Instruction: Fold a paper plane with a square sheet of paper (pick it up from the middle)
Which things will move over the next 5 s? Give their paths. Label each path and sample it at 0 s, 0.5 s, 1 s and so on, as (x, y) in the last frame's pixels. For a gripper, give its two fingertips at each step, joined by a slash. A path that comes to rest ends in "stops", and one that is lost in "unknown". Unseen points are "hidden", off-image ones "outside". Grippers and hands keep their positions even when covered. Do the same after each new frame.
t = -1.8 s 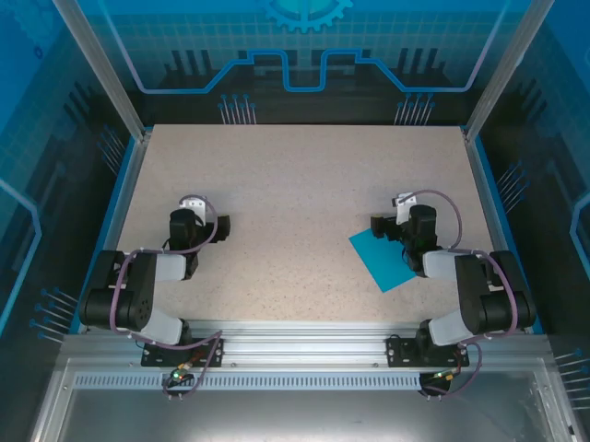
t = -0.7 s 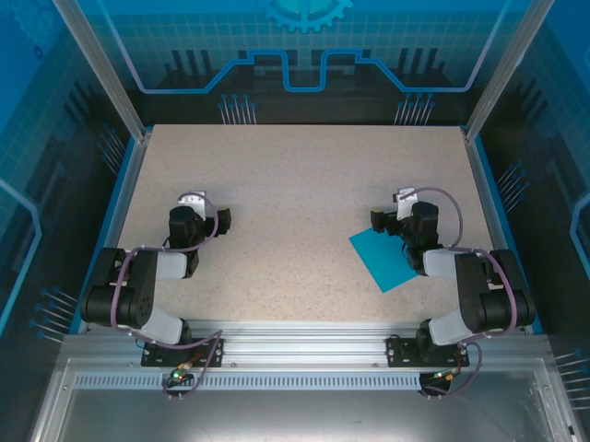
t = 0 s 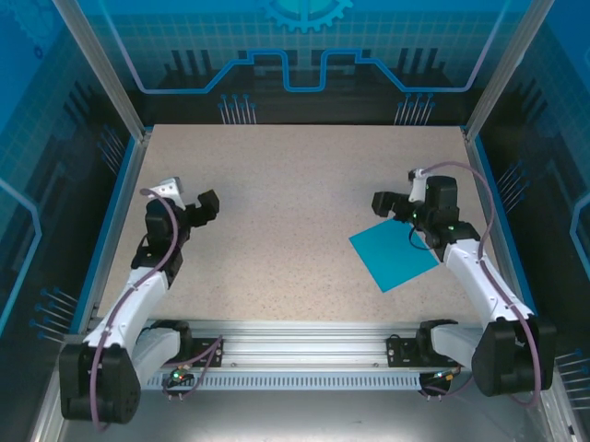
blue square paper sheet: (393, 252) (393, 252) (387, 253) (371, 254) (354, 251) (337, 249) (327, 248) stops
robot's left gripper: (179, 201)/(209, 193) (202, 233)/(224, 219) (221, 245)/(241, 234) (231, 252)/(252, 242) (251, 260)/(274, 254) (249, 257)/(272, 252) (245, 254)/(269, 250) (235, 245)/(260, 242) (236, 247)/(262, 244) stops
robot's right gripper: (377, 198)/(406, 202) (358, 264)/(388, 270) (347, 275)/(377, 280) (323, 258)/(351, 259) (357, 258)/(384, 262) (315, 257)/(341, 253) (321, 249)/(352, 242) (316, 248)/(348, 245) (307, 249)/(339, 247) (306, 254)/(336, 253) (306, 254)/(336, 252)

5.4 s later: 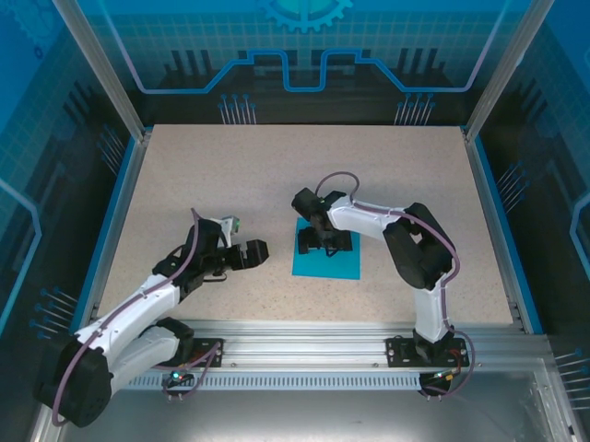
robot's right gripper: (309, 251)/(339, 250) (308, 253)/(338, 251) (309, 252)/(332, 251) (311, 251)/(342, 248) (312, 252)/(341, 250) (318, 251)/(334, 249) (315, 239)/(325, 239) (312, 246)/(341, 242) (320, 243)/(332, 241) (313, 239)/(341, 235) (316, 248)/(334, 244)

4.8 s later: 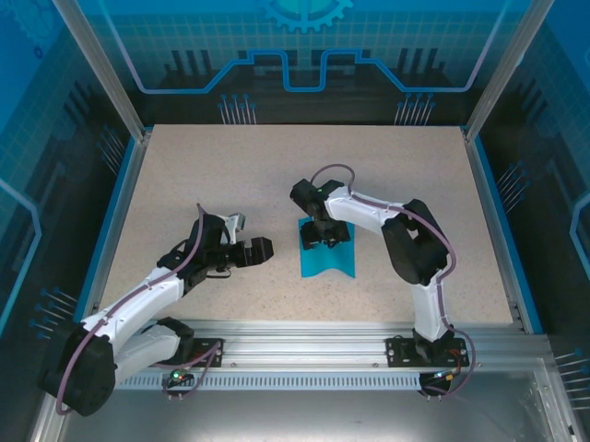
blue square paper sheet: (327, 245) (326, 243) (323, 246) (324, 251) (333, 257) stops
robot's left gripper: (249, 253)/(272, 248) (249, 253)/(272, 249) (249, 251)/(273, 247) (262, 247)/(286, 242) (279, 255)/(304, 251) (281, 257)/(304, 253) (291, 256)/(308, 252) stops
robot's right gripper: (313, 247)/(338, 242) (320, 243)/(329, 241) (313, 234)/(321, 234) (326, 249)/(344, 254) (337, 258)/(356, 259) stops

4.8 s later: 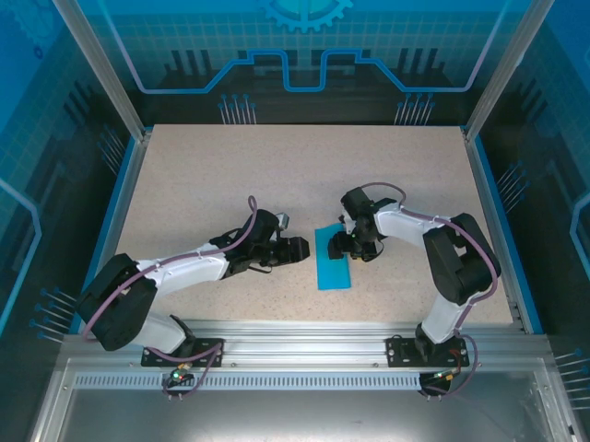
robot's left gripper: (291, 255)/(308, 252) (291, 254)/(308, 251) (291, 255)/(307, 251) (292, 255)/(308, 252) (312, 254)/(313, 254) (320, 259)/(320, 259) stops
robot's right gripper: (334, 258)/(353, 258) (334, 258)/(353, 258) (333, 258)/(354, 258) (333, 259)/(354, 259) (333, 259)/(354, 259) (333, 259)/(354, 259) (333, 259)/(354, 259) (333, 258)/(354, 258) (342, 248)/(344, 249) (341, 259)/(344, 260) (343, 259)/(346, 260)

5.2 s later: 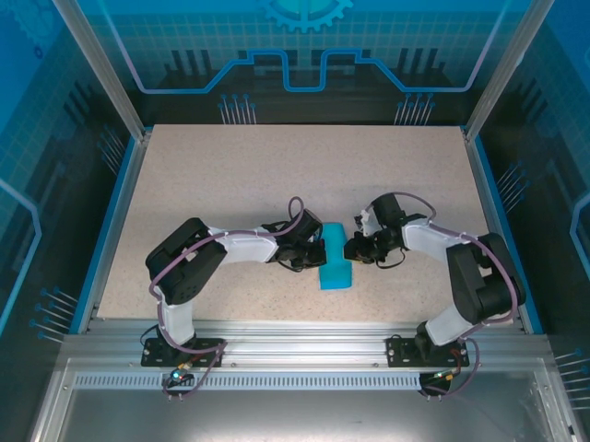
robot's right gripper: (344, 258)/(347, 259) (344, 270)/(346, 271) (346, 278)/(349, 279) (347, 278)/(351, 279) (347, 287)/(350, 288) (348, 286)/(352, 288) (348, 256)/(351, 258) (345, 262)/(348, 263) (344, 251)/(347, 252) (343, 252)/(346, 253) (341, 238)/(344, 240)

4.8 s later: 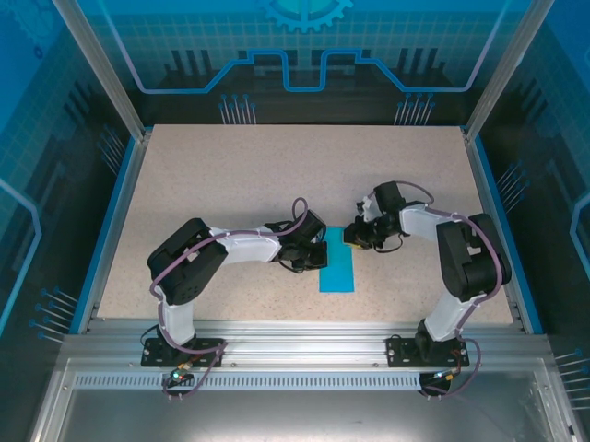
robot's right gripper: (343, 242)/(346, 243) (342, 242)/(345, 243) (342, 230)/(345, 231) (344, 230)/(347, 232) (343, 233)/(346, 234) (344, 231)/(347, 232) (343, 245)/(346, 247) (342, 238)/(345, 239) (342, 231)/(345, 233) (343, 232)/(346, 234) (343, 259)/(346, 260)

